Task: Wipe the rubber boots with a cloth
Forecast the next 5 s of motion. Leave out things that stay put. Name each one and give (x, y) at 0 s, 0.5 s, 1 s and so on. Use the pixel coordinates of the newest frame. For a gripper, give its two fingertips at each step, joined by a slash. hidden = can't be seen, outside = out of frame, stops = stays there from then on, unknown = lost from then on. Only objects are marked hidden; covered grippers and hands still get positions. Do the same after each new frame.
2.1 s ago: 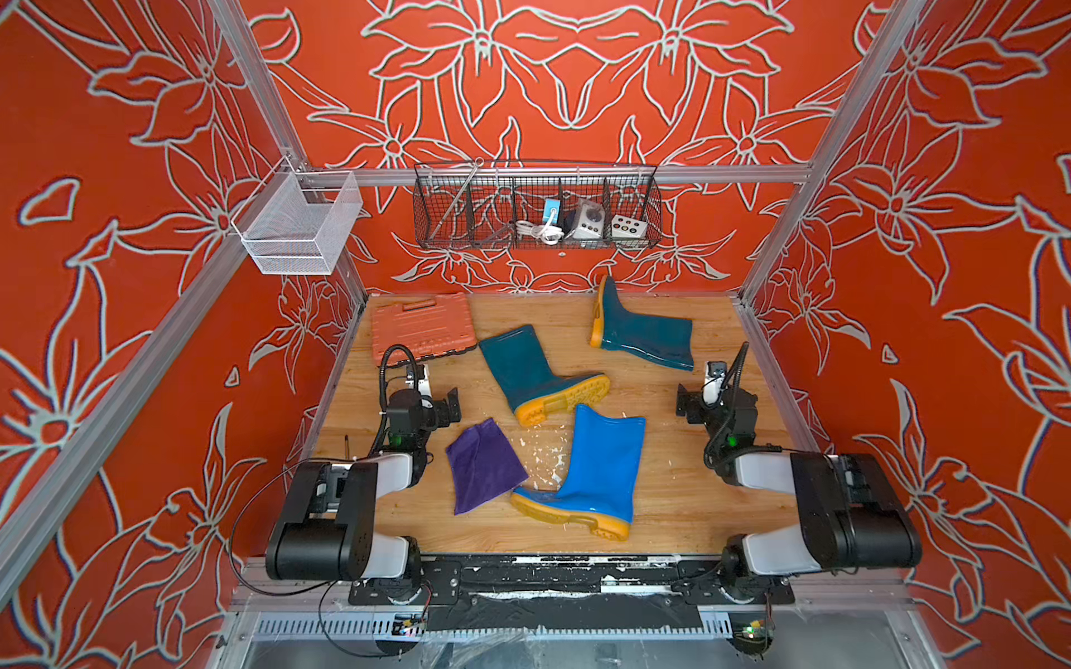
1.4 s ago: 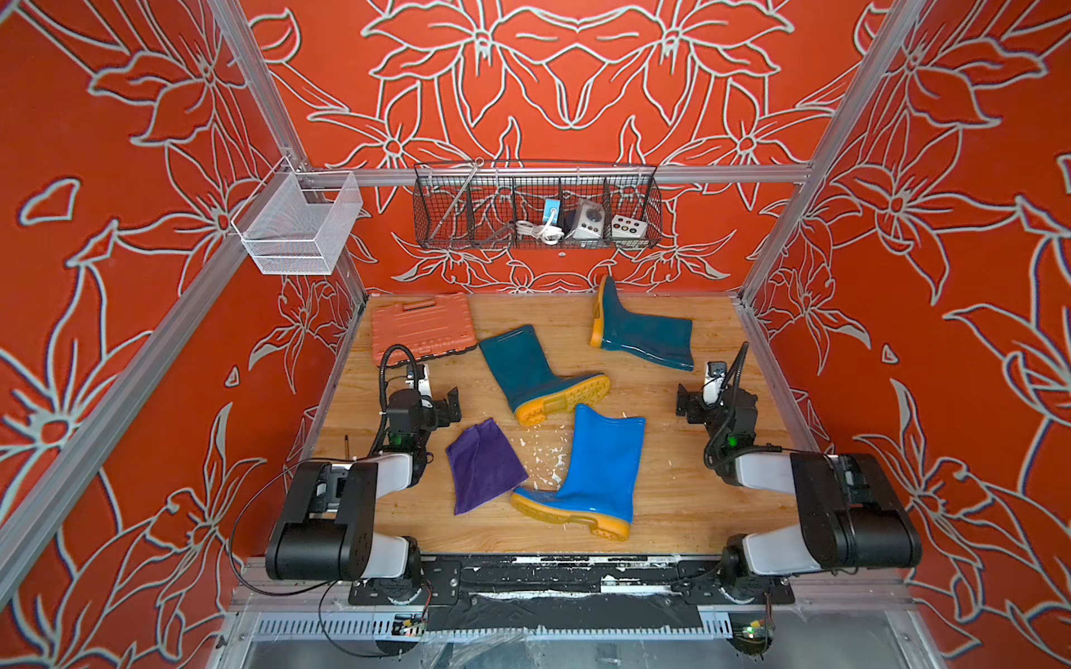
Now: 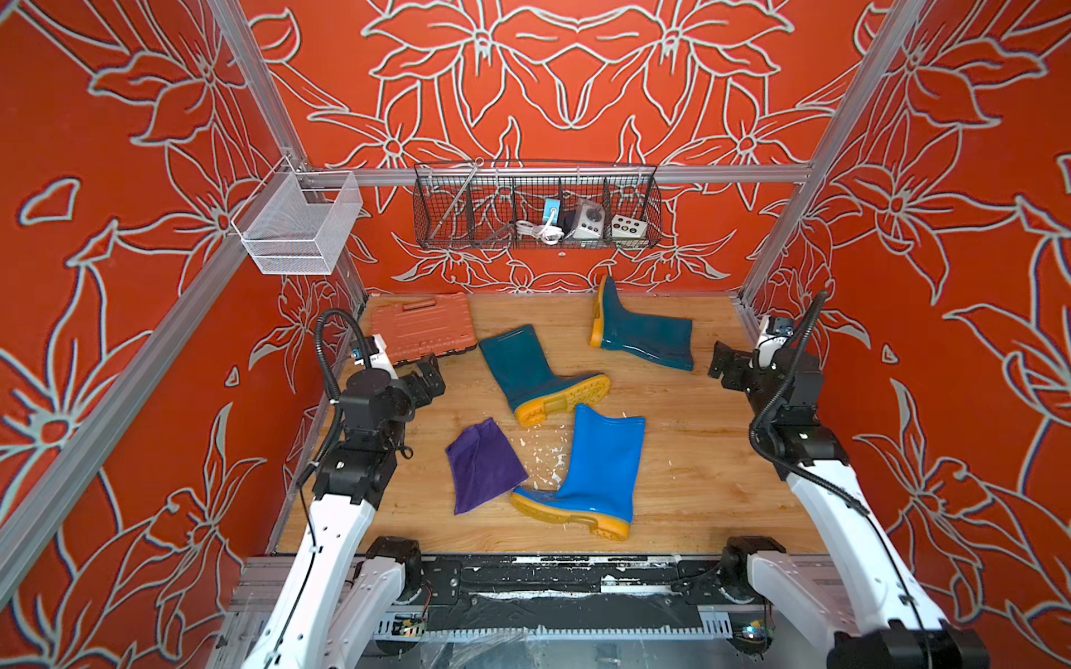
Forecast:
blue rubber boot with yellow sole: (591, 478) (591, 478) (591, 478) (599, 470) (607, 462) (615, 468) (621, 480) stops
purple cloth: (484, 465) (484, 465) (484, 465) (484, 465) (484, 465) (484, 465) (483, 465) (483, 466) (486, 464) (532, 447) (646, 437)
left gripper: (432, 356)/(442, 390) (452, 437)/(467, 463) (510, 482)/(522, 500) (528, 457)/(541, 463) (545, 432)/(560, 426) (536, 420)/(552, 411) (504, 418)/(520, 413) (456, 418)/(470, 427) (419, 417)/(432, 438) (441, 418)/(453, 445) (510, 447)/(516, 474)
right gripper: (718, 345)/(710, 375) (659, 420)/(669, 447) (621, 487)/(634, 510) (629, 484)/(641, 508) (636, 481)/(648, 506) (624, 469)/(637, 494) (589, 455)/(602, 477) (515, 453)/(526, 471) (461, 449)/(471, 464) (513, 436)/(522, 449) (635, 435)/(642, 448)

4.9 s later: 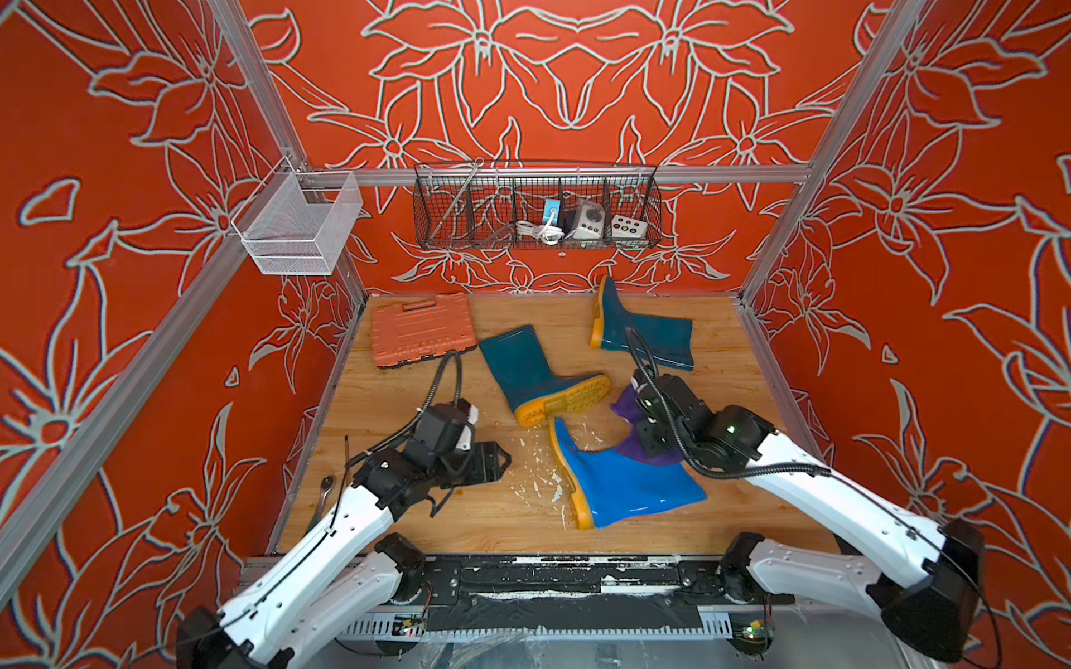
blue rubber boot with yellow sole: (621, 480) (621, 480) (603, 473) (576, 473) (571, 473) (572, 459) (572, 444) stops
purple cloth: (648, 426) (638, 478) (622, 464) (593, 452) (579, 447) (584, 438) (588, 430) (591, 432) (593, 436) (598, 434) (607, 429)
dark teal rubber boot with yellow sole: (537, 378) (537, 378) (538, 377) (539, 376) (539, 371) (540, 360) (540, 350) stops
left gripper: (499, 447)/(504, 473) (557, 450)/(564, 475) (545, 439)/(551, 463) (523, 432)/(527, 455) (517, 431)/(520, 454) (515, 422)/(520, 445) (514, 413)/(520, 435) (518, 421)/(525, 442) (523, 433)/(531, 452) stops
right gripper: (638, 425)/(644, 438) (623, 473)/(631, 487) (611, 460)/(619, 474) (586, 447)/(594, 460) (572, 441)/(581, 454) (576, 431)/(584, 445) (580, 422)/(588, 435) (583, 425)/(591, 439) (585, 432)/(593, 445) (591, 428)/(598, 442) (600, 420)/(607, 433)

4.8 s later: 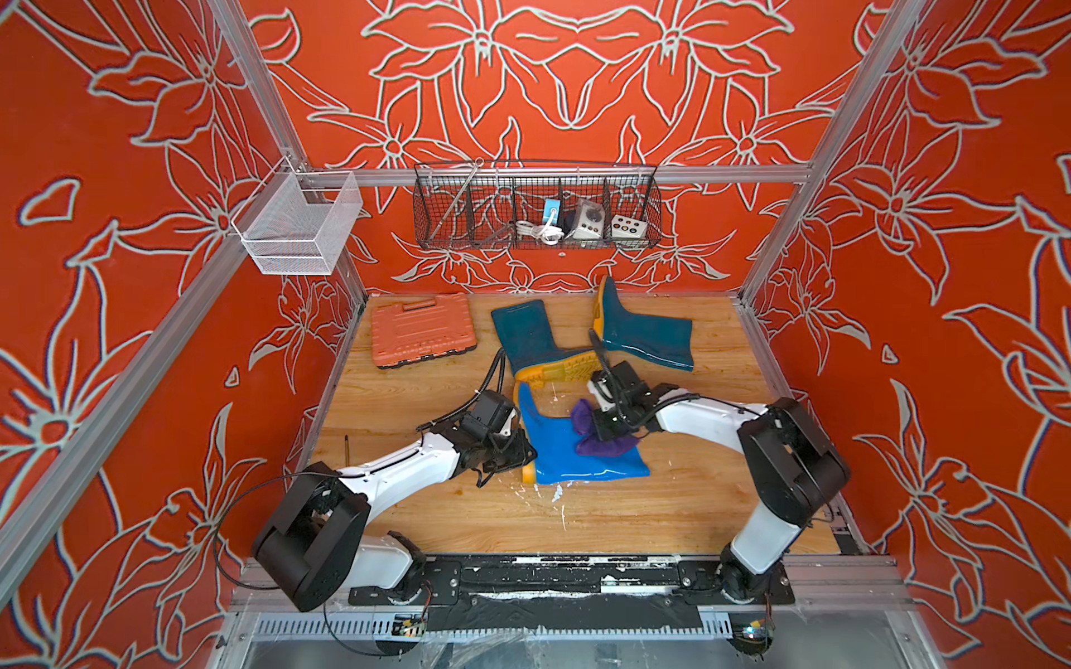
purple cloth: (602, 430) (614, 427) (612, 429) (601, 438) (557, 458) (607, 447) (633, 454) (581, 476) (598, 482) (585, 461) (559, 435)
right gripper: (596, 421)/(602, 435) (607, 419)/(613, 431) (605, 420)/(611, 432) (594, 430)/(602, 443) (551, 450)/(559, 463) (601, 438)/(607, 452) (626, 447)/(631, 460) (575, 472)/(581, 486) (591, 480)/(599, 493) (580, 456)/(588, 470) (556, 427)/(564, 440)

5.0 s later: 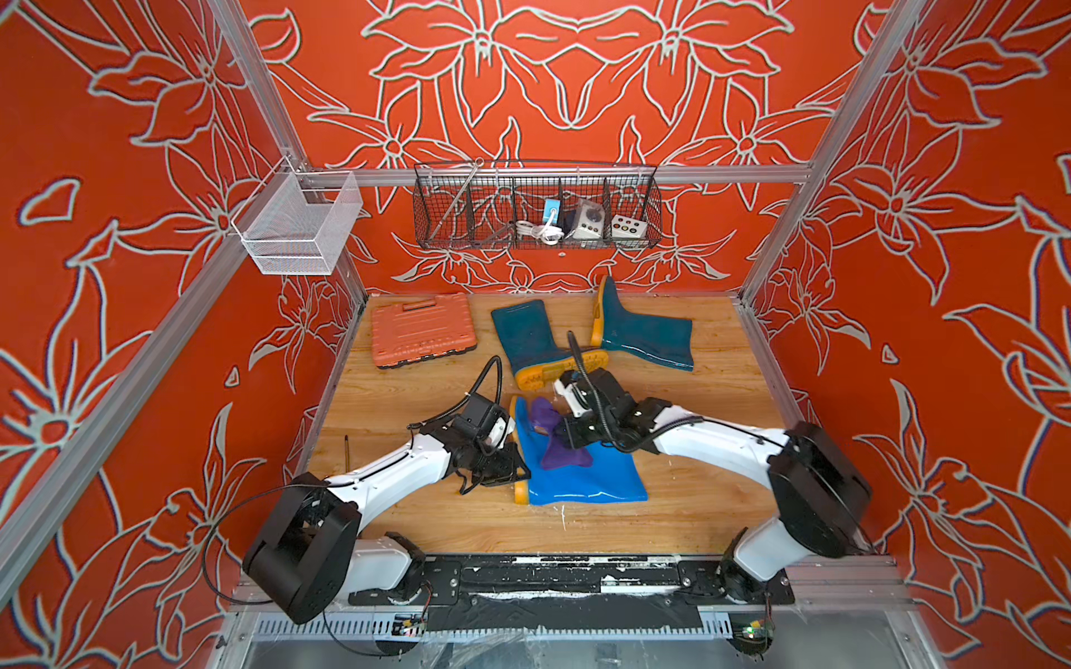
blue rubber boot with yellow sole: (572, 462) (591, 465) stops
purple cloth: (559, 435) (623, 430) (614, 423) (605, 416) (583, 409) (565, 409) (587, 402) (590, 405) (561, 436) stops
left gripper: (519, 458)/(527, 477) (539, 448)/(546, 468) (538, 455)/(544, 475) (538, 461)/(542, 481) (537, 465)/(541, 485) (538, 466)/(541, 485) (540, 466)/(543, 484) (541, 466)/(542, 485) (536, 468)/(535, 488) stops
right gripper: (556, 426)/(564, 440) (631, 420)/(636, 433) (619, 413)/(624, 425) (608, 406)/(613, 418) (582, 400)/(588, 412) (559, 405)/(567, 417) (581, 402)/(589, 413) (587, 398)/(594, 411) (557, 427)/(565, 440) stops

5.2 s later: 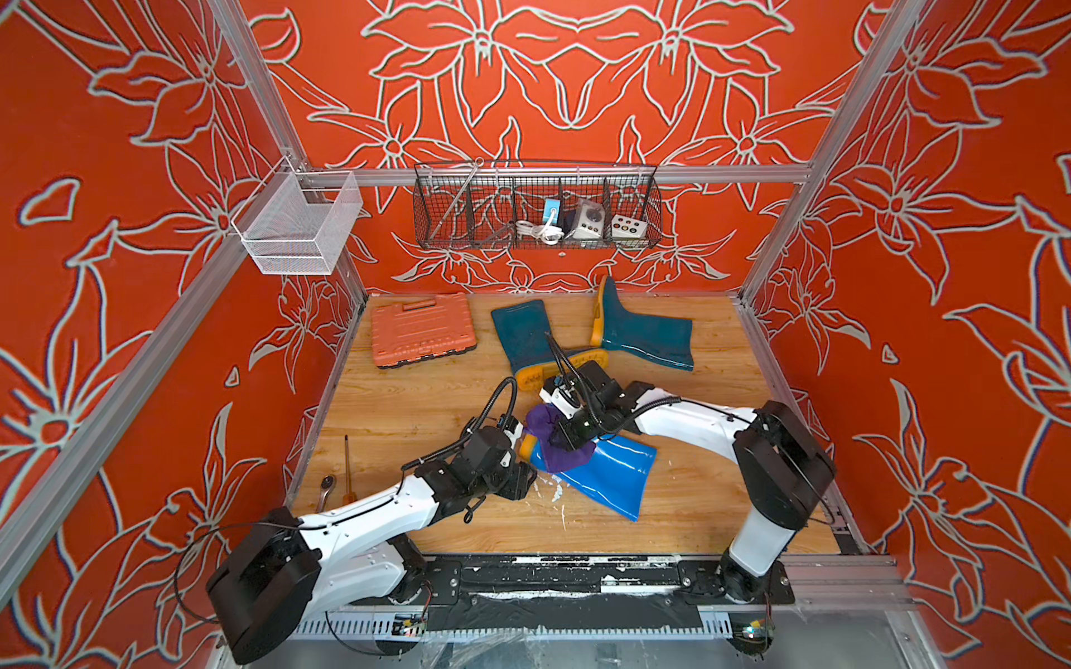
blue rubber boot with yellow sole: (592, 460) (595, 454) (599, 448) (599, 448) (597, 448) (602, 445) (607, 441) (611, 438) (610, 438) (607, 437) (591, 426)
purple cloth: (559, 437) (572, 433) (621, 435) (587, 457) (639, 457) (645, 463) (650, 470) (655, 475) (656, 475) (654, 473) (619, 467)
left gripper: (532, 470)/(527, 492) (544, 464)/(541, 486) (554, 455)/(556, 475) (554, 455)/(556, 475) (554, 452)/(554, 473) (562, 435)/(559, 456) (569, 418)/(565, 439) (575, 407)/(568, 426) (574, 413)/(567, 432) (581, 409)/(574, 428) (550, 411)/(548, 432)
right gripper: (554, 430)/(562, 443) (567, 426)/(575, 438) (614, 426)/(621, 438) (581, 450)/(589, 463) (636, 453)/(643, 468) (643, 460)/(649, 476) (649, 468)/(656, 484) (654, 473)/(661, 490) (654, 473)/(661, 490) (653, 471)/(661, 487) (619, 467)/(628, 481)

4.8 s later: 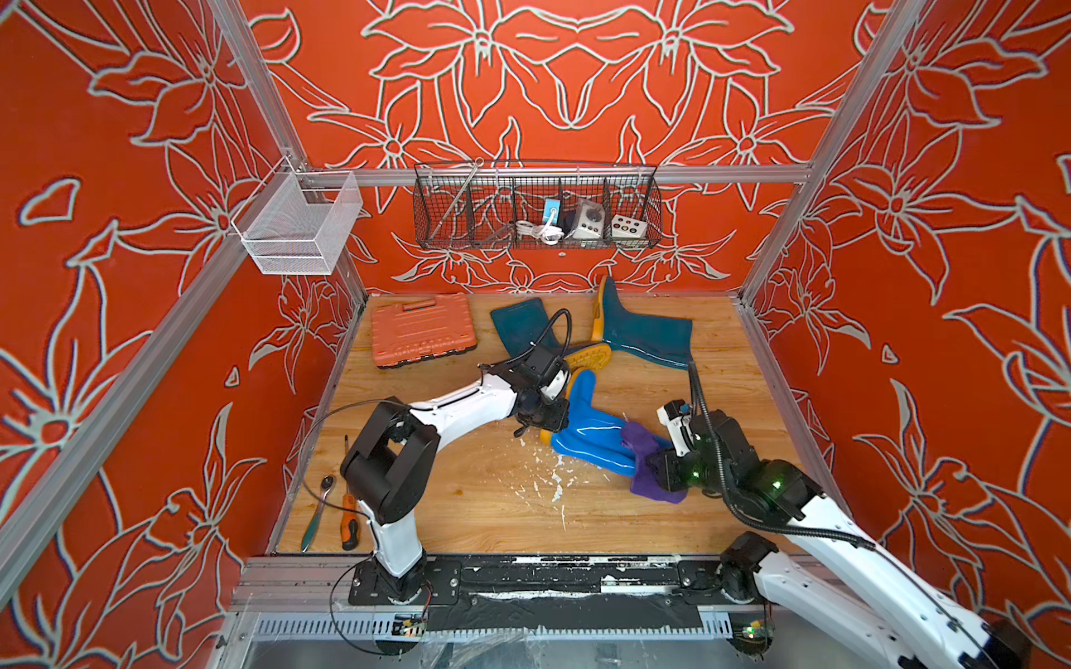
blue rubber boot with yellow sole: (599, 433) (579, 416) (581, 420) (576, 433) (572, 446) (569, 457) (569, 457) (568, 452) (565, 442) (610, 442) (609, 448)
purple cloth: (654, 463) (566, 472) (574, 440) (604, 424) (634, 408) (661, 397) (677, 407) (687, 419) (694, 428) (708, 424) (699, 428)
left gripper: (564, 410)/(559, 432) (529, 413)/(530, 433) (527, 416)/(529, 435) (520, 418)/(523, 437) (513, 420)/(518, 440) (518, 432)/(522, 452) (573, 484)/(563, 503) (619, 518)/(599, 536) (631, 479)/(614, 491) (651, 425)/(636, 439) (599, 425)/(588, 444)
right gripper: (651, 463)/(659, 478) (571, 472)/(581, 485) (574, 438)/(582, 452) (606, 421)/(612, 435) (637, 405)/(641, 419) (666, 393)/(668, 408) (682, 400)/(683, 415) (694, 412)/(695, 427) (701, 426)/(703, 441) (713, 425)/(714, 441) (703, 425)/(706, 441)

